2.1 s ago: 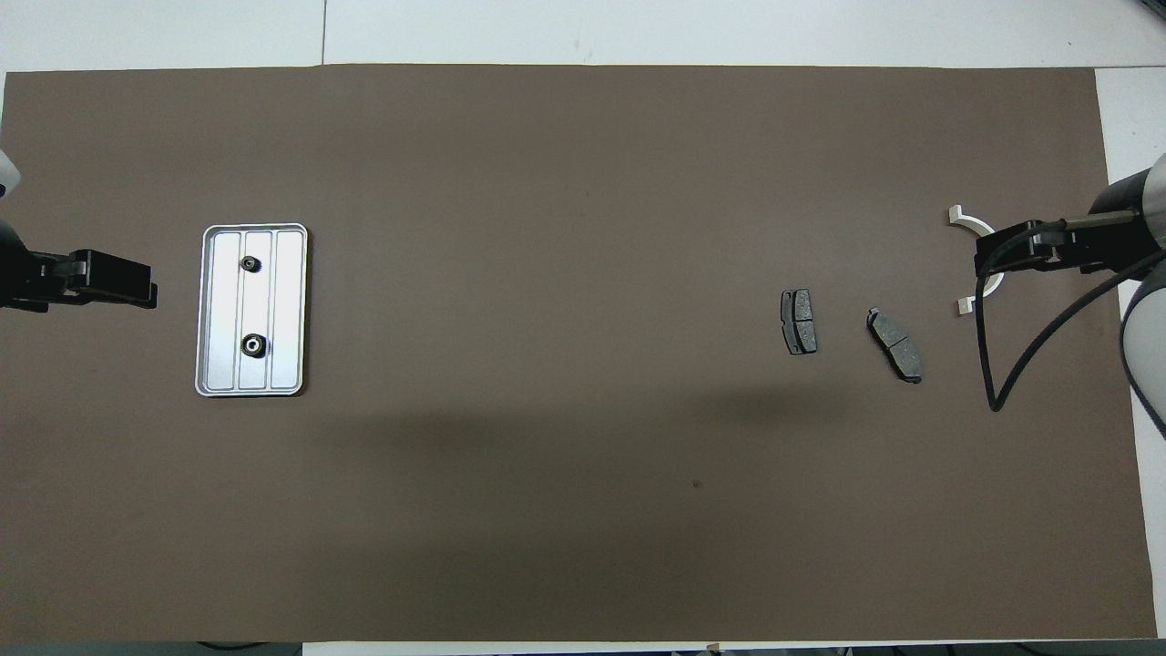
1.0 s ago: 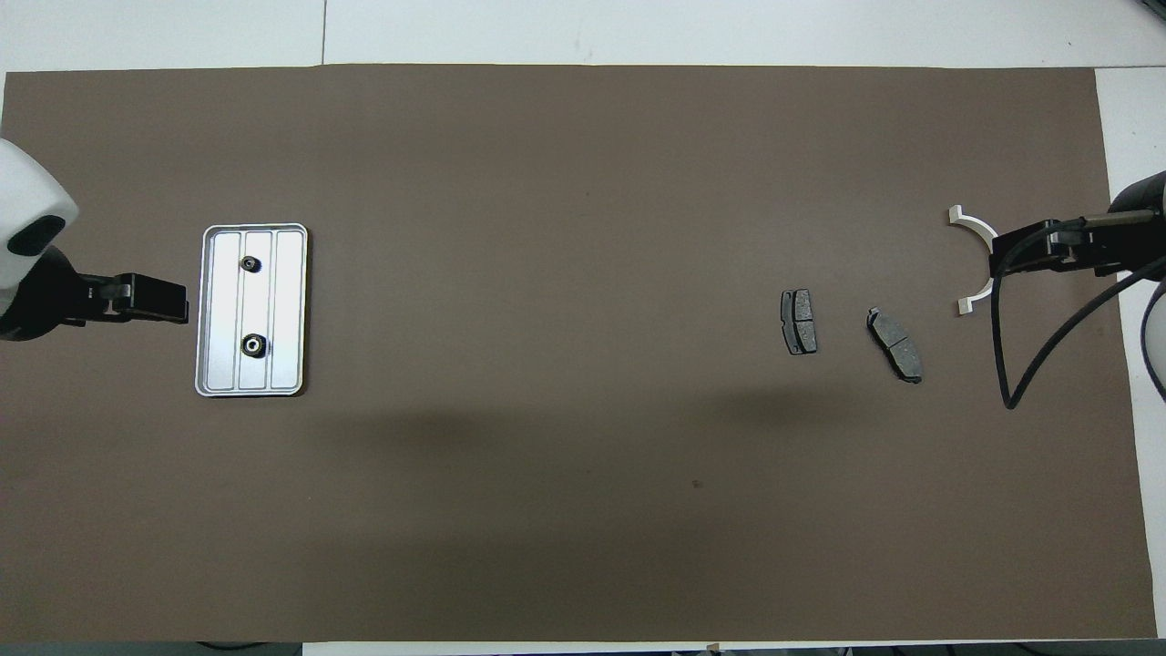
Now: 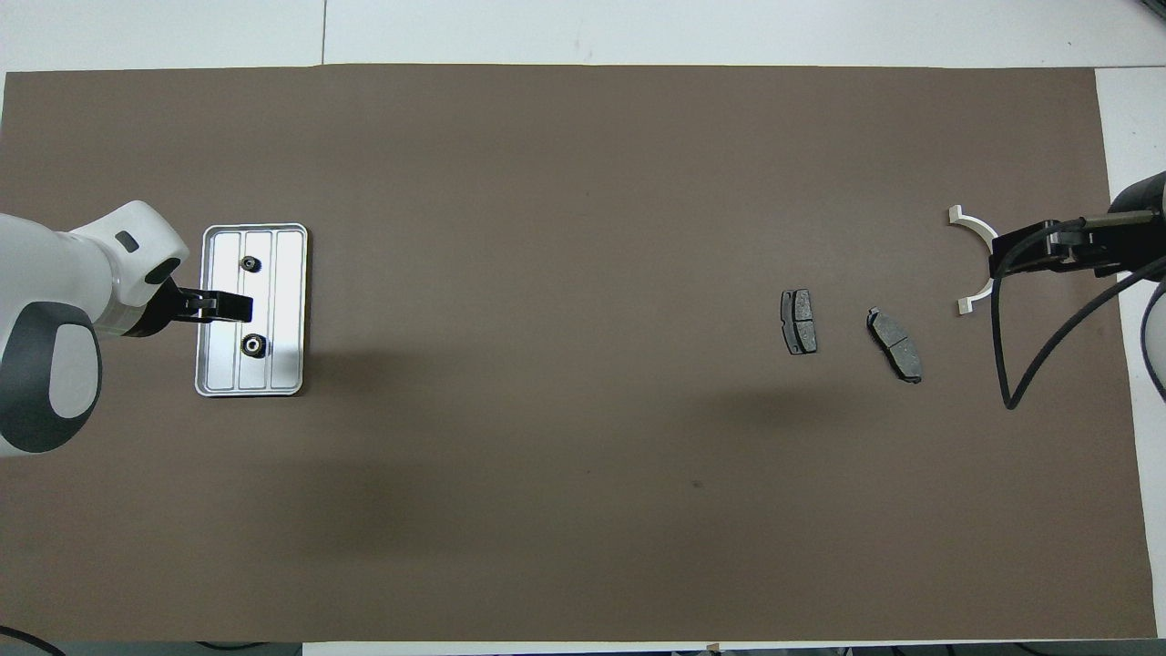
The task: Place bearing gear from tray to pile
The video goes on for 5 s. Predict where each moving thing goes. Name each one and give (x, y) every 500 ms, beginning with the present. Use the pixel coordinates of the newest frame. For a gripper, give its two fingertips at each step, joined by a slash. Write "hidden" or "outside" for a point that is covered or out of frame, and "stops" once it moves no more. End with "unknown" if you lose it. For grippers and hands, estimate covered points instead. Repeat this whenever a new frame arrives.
larger black bearing gear: (253, 344) (253, 344) (253, 344) (253, 344) (253, 344) (253, 344) (253, 344) (253, 344) (253, 344) (237, 328) (268, 303)
robot's left gripper: (240, 309)/(167, 308) (244, 316)/(176, 314) (263, 333)/(198, 330) (270, 333)/(206, 330) (273, 335)/(210, 333) (272, 336)/(210, 334) (273, 337)/(211, 335) (276, 338)/(214, 336) (261, 337)/(235, 336) (248, 330)/(224, 329) (278, 284)/(250, 288)
robot's right gripper: (1097, 264)/(998, 266) (1097, 264)/(998, 266) (1097, 264)/(998, 266) (1092, 264)/(993, 266) (1092, 264)/(993, 266) (1088, 262)/(989, 266) (1088, 256)/(989, 259) (1086, 235)/(987, 235) (1072, 239)/(974, 240) (1054, 247)/(957, 249) (1042, 247)/(946, 251)

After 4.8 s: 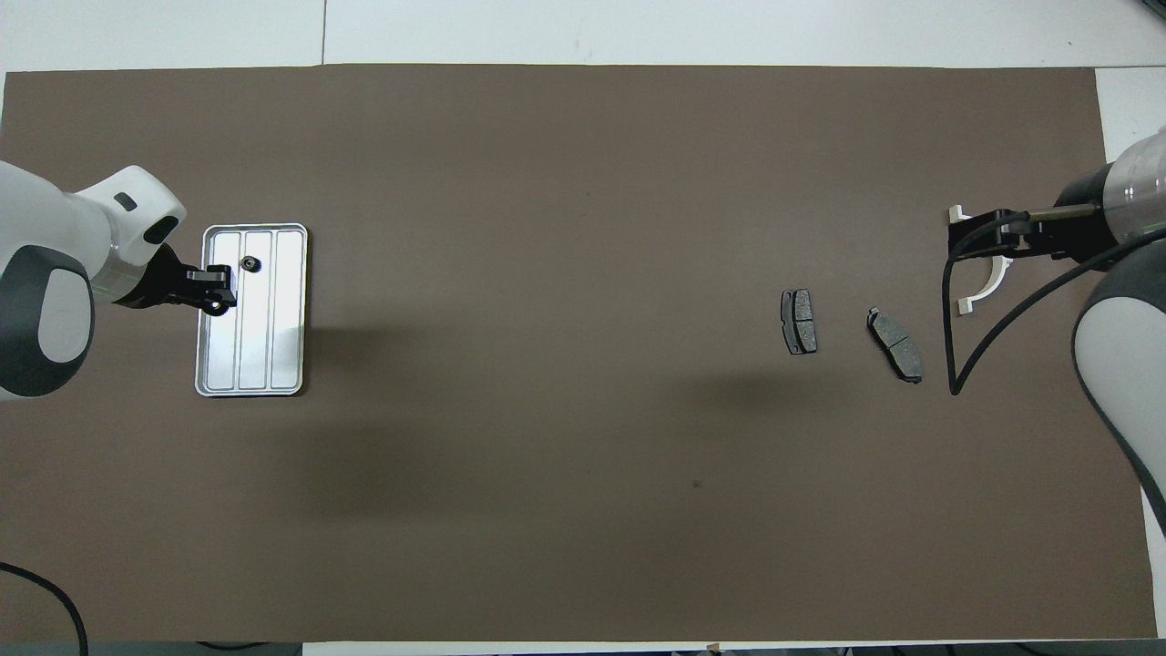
larger black bearing gear: (215, 304) (335, 301) hidden hidden hidden hidden hidden hidden (519, 332) stops
robot's left gripper: (227, 294)/(200, 296) (382, 292)/(354, 300) (502, 320)/(476, 330) (524, 311)/(502, 321) (525, 314)/(503, 323) (526, 319)/(504, 328) (528, 317)/(501, 328) (504, 282)/(441, 304) (343, 253)/(267, 262) (231, 242)/(158, 242) (238, 237)/(171, 236)
robot's right gripper: (1053, 247)/(956, 249) (1032, 248)/(936, 254) (1037, 252)/(941, 257) (1052, 257)/(957, 259) (1049, 259)/(955, 260) (1039, 268)/(948, 263) (1004, 270)/(917, 260) (944, 276)/(860, 265) (845, 288)/(767, 270) (757, 300)/(686, 283) (677, 319)/(609, 297)

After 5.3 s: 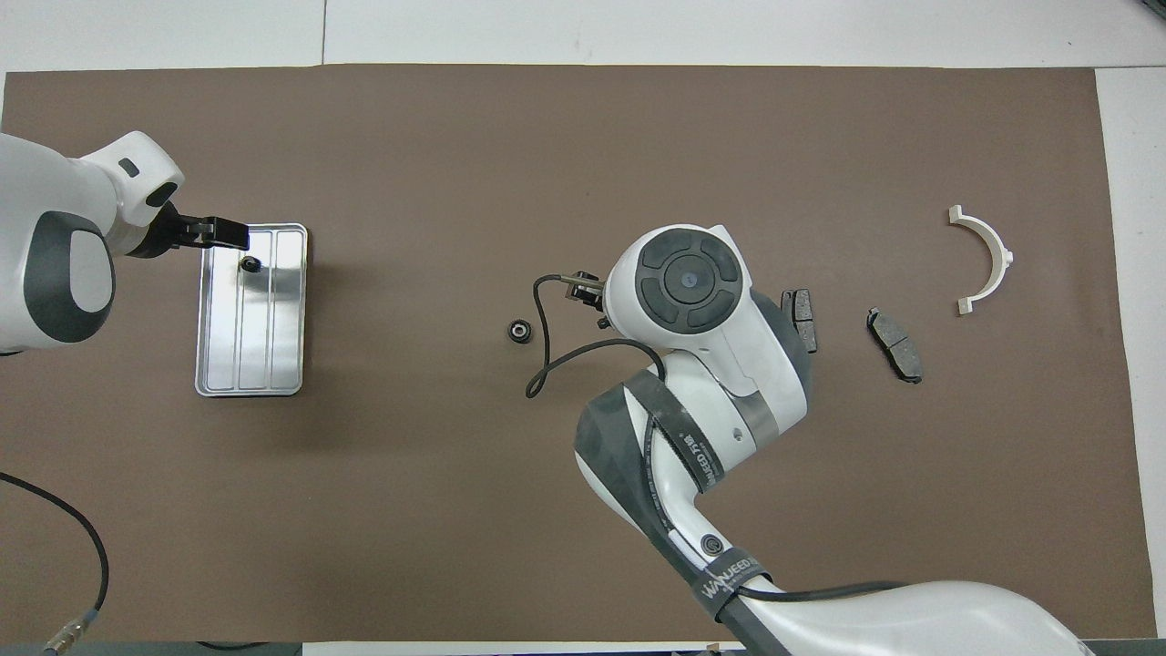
smaller black bearing gear: (250, 264) (250, 264) hidden hidden hidden (250, 264) (232, 256) (219, 252) (224, 263) stops
robot's left gripper: (241, 241)/(176, 240) (250, 257)/(186, 253) (268, 268)/(206, 265) (275, 267)/(213, 263) (270, 265)/(225, 263) (259, 264)/(243, 264) (232, 254)/(215, 254) (221, 256)/(204, 256) (229, 271)/(212, 270) stops
robot's right gripper: (647, 317)/(580, 295) (589, 320)/(526, 295) (563, 314)/(502, 287) (559, 326)/(500, 303) (557, 340)/(498, 320) (551, 344)/(491, 325) (552, 346)/(493, 327) (554, 347)/(495, 328) (554, 349)/(499, 331) (549, 341)/(504, 326) (538, 336)/(517, 329)

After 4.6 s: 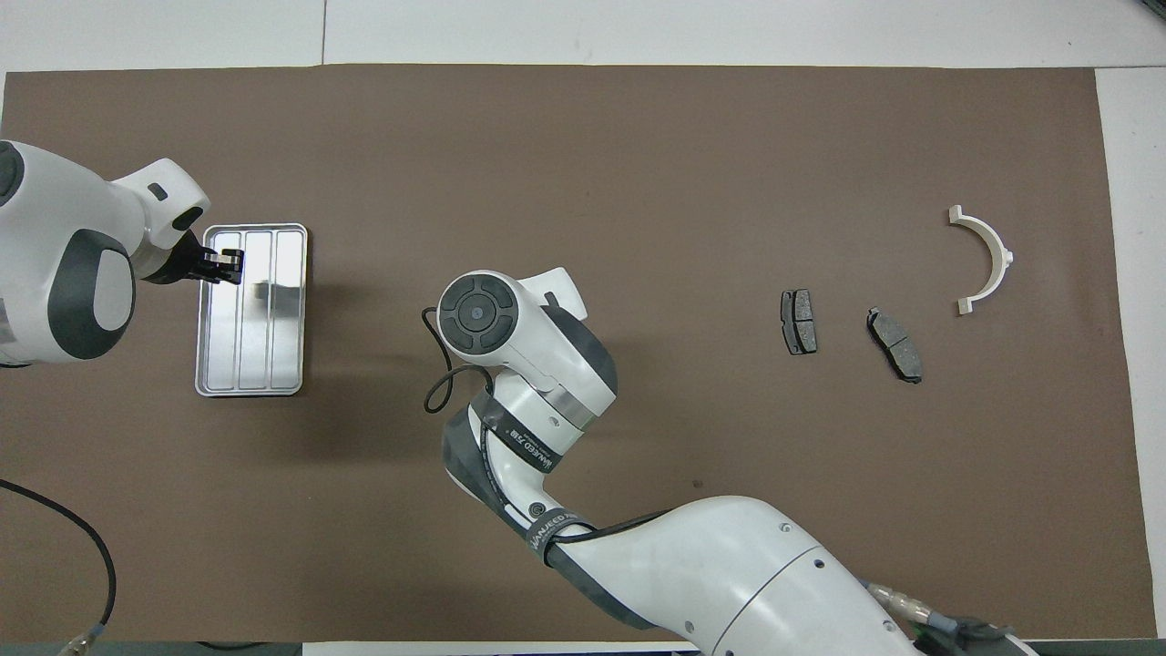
smaller black bearing gear: (228, 268) (230, 268) (232, 268) (247, 263) (372, 272) hidden hidden hidden hidden hidden hidden
robot's left gripper: (231, 272)/(214, 272) (231, 273)/(215, 272) (232, 271)/(216, 271) (247, 269)/(231, 270) (392, 280)/(375, 285) (543, 339)/(527, 346) (561, 347)/(546, 354) (559, 351)/(544, 357) (558, 352)/(543, 359) (557, 356)/(543, 363) (569, 345)/(524, 363)
robot's right gripper: (548, 340)/(506, 326) (538, 336)/(517, 329) (548, 334)/(526, 327) (629, 266)/(605, 259) (762, 222)/(734, 219) (895, 187)/(866, 190) (952, 192)/(924, 196) (940, 206)/(913, 209) (928, 221)/(903, 224) (921, 225)/(897, 227) (907, 220)/(884, 222)

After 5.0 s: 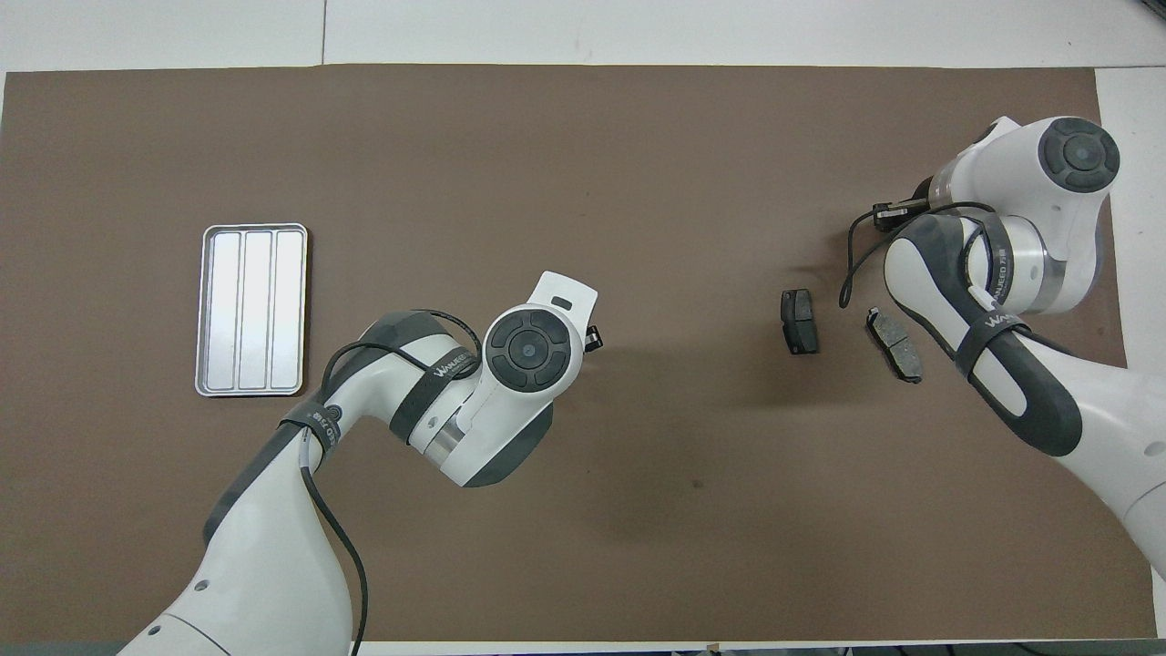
robot's left gripper: (569, 345)/(525, 364) (514, 278)/(449, 304) (354, 259)/(268, 270) (122, 284)/(16, 283) (97, 335)/outside (102, 335)/outside (115, 322)/(5, 324) (107, 315)/outside (105, 310)/outside (110, 310)/outside (125, 310)/(17, 312)
robot's right gripper: (907, 220)/(884, 222) (906, 219)/(884, 221) (918, 217)/(874, 221) (930, 209)/(863, 217) (880, 225)/(804, 224) (763, 276)/(688, 256) (667, 333)/(596, 306) (626, 345)/(559, 318) (600, 355)/(540, 329) (584, 357)/(529, 326) (583, 361)/(531, 328)

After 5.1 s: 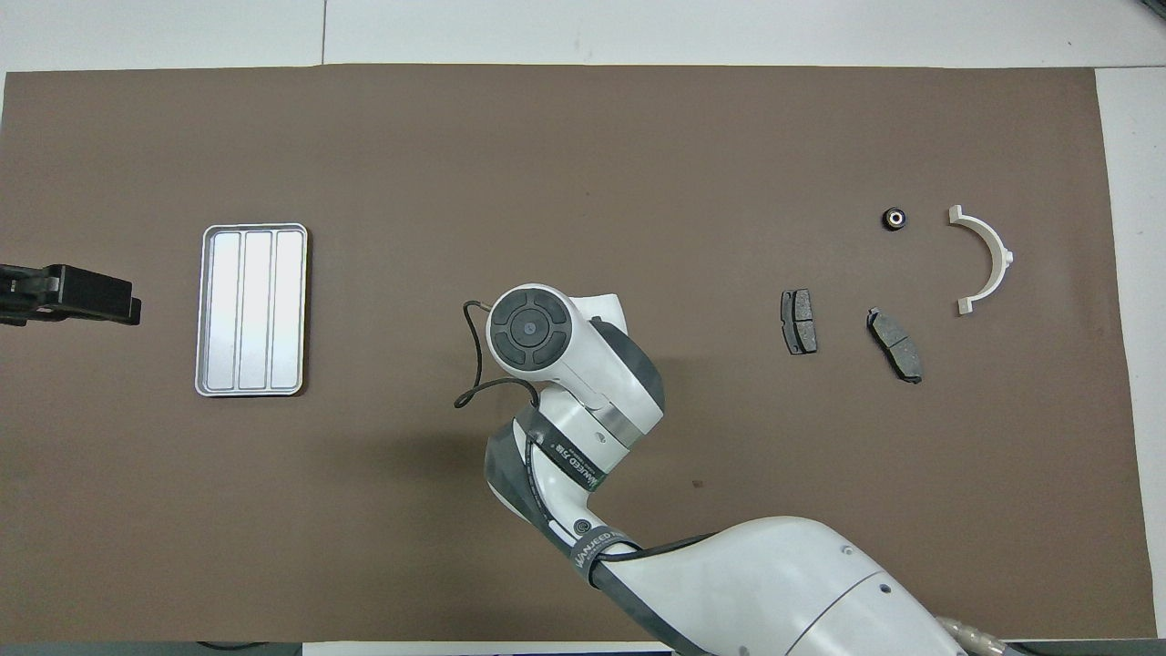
robot's right gripper: (584, 361)/(531, 328) (578, 365)/(531, 332) (575, 366)/(533, 337) (567, 359)/(549, 346) (564, 357)/(552, 348) (567, 346)/(554, 337) (639, 278)/(624, 269) (759, 217)/(742, 212) (829, 199)/(812, 197) (828, 212)/(812, 210) (834, 208)/(819, 208)

